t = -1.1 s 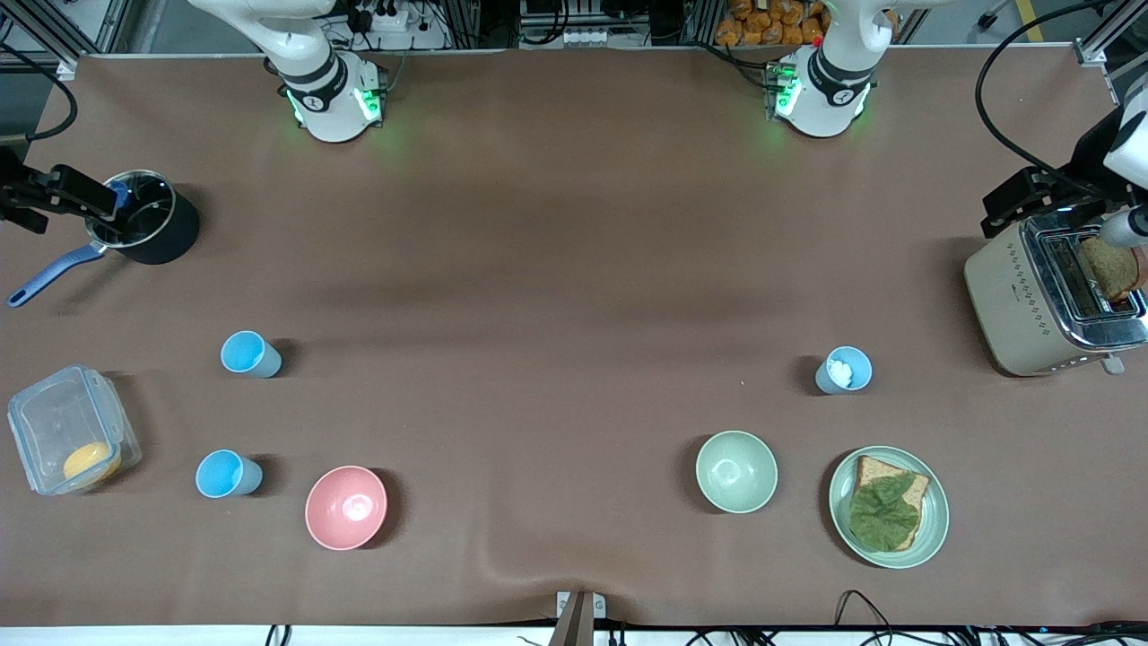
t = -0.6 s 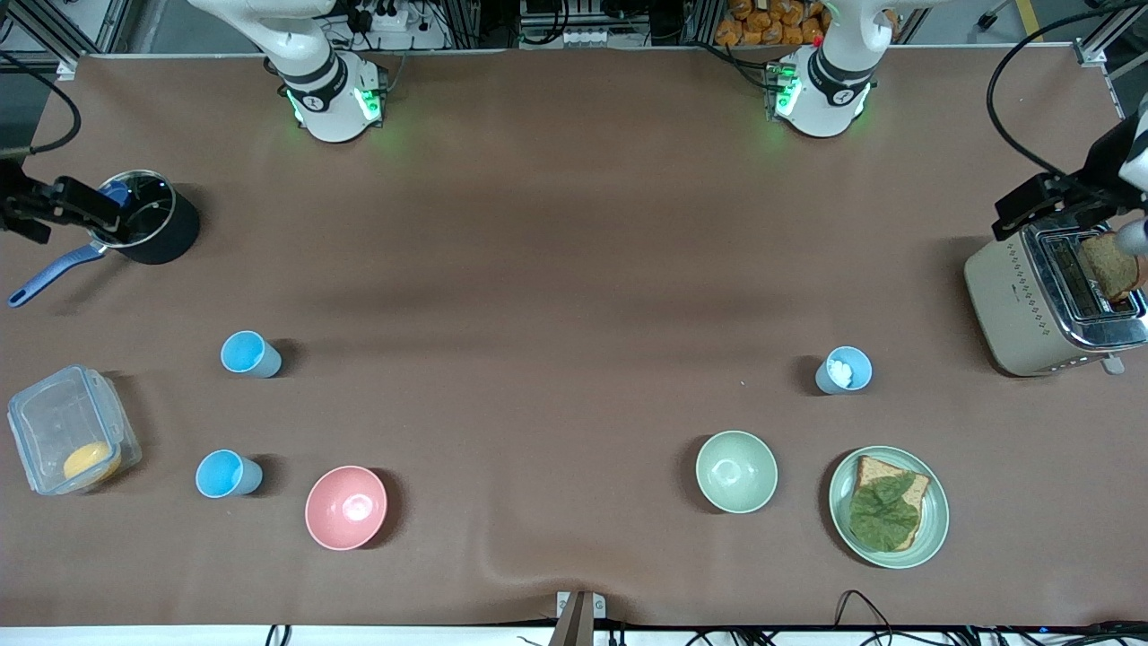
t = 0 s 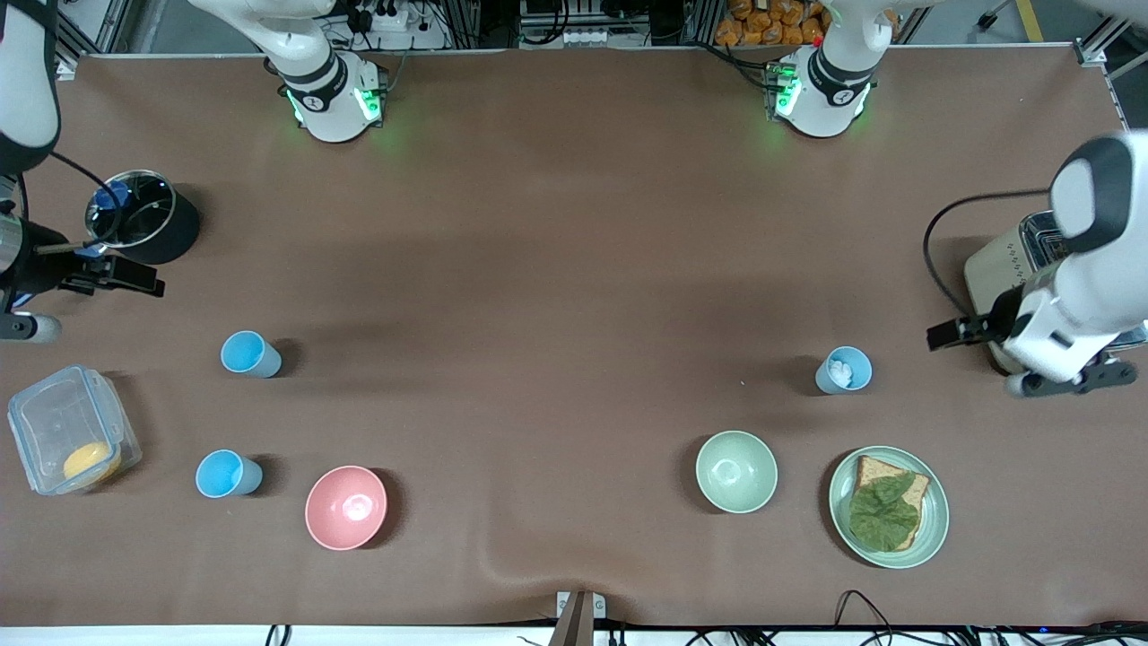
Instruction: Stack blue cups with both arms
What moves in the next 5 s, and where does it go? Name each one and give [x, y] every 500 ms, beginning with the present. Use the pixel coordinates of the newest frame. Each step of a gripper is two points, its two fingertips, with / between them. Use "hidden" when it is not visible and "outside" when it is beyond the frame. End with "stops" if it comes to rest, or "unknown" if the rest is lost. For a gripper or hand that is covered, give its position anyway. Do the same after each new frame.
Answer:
blue cup: [251, 353] [251, 353] [251, 353] [251, 353] [252, 353] [251, 353] [253, 347] [298, 326] [405, 282] [491, 270] [532, 269]
blue cup with white contents: [843, 371] [843, 371] [837, 371] [812, 367] [756, 353] [634, 319] [547, 297] stops
robot's left gripper: [932, 345]/[993, 336] [881, 366]/[934, 360] [857, 367]/[904, 362] [852, 368]/[872, 366] [776, 356]/[778, 356] [643, 313]/[645, 313] [553, 286]/[554, 286] [552, 286]/[557, 285] [547, 313]/[584, 299] [689, 310]/[751, 292] [840, 279]/[913, 267]
robot's right gripper: [96, 288]/[160, 290] [146, 333]/[201, 336] [176, 351]/[224, 353] [217, 353]/[261, 352] [218, 354]/[261, 353] [235, 354]/[246, 354] [223, 349]/[225, 349] [282, 332]/[284, 332] [389, 277]/[391, 277] [482, 265]/[484, 266] [524, 275]/[526, 275]

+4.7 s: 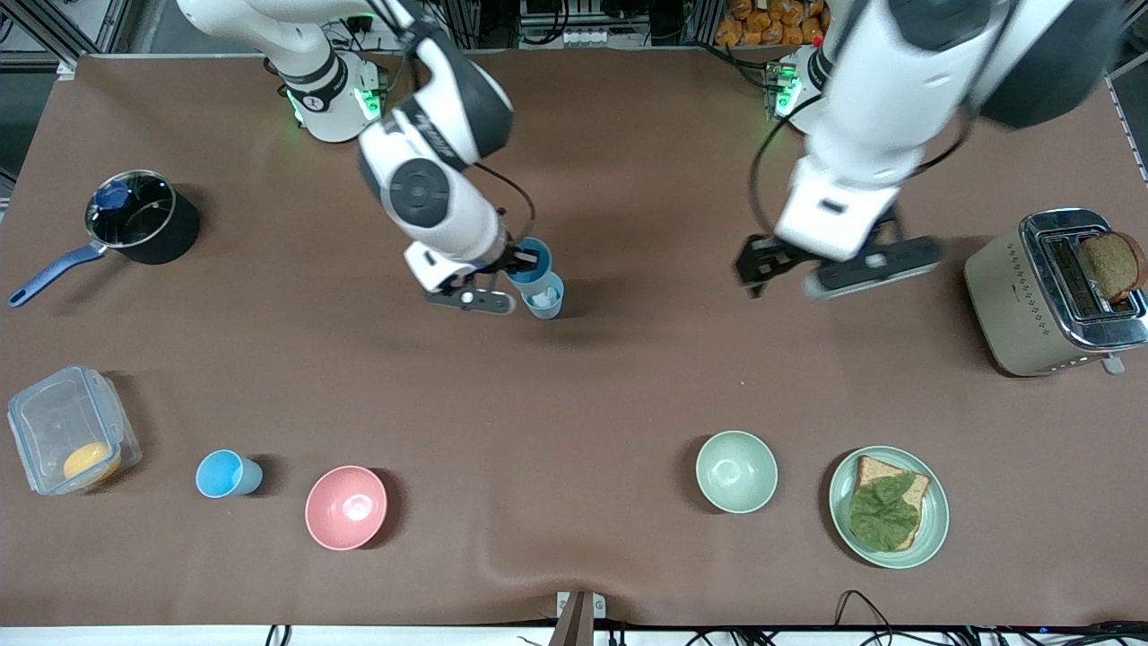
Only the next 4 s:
robot's left gripper: [757, 292]/[824, 274] [896, 270]/[973, 261] [953, 254]/[1032, 245] [948, 247]/[1026, 238] [949, 239]/[1028, 229] [953, 228]/[1032, 217] [953, 221]/[1029, 211] stops
robot's right gripper: [511, 266]/[513, 267] [523, 278]/[525, 278] [523, 277]/[525, 277] [518, 275]/[531, 278] [465, 271]/[515, 282] [259, 302]/[320, 300] [154, 275]/[220, 276] [124, 260]/[191, 260] [126, 258]/[192, 258]

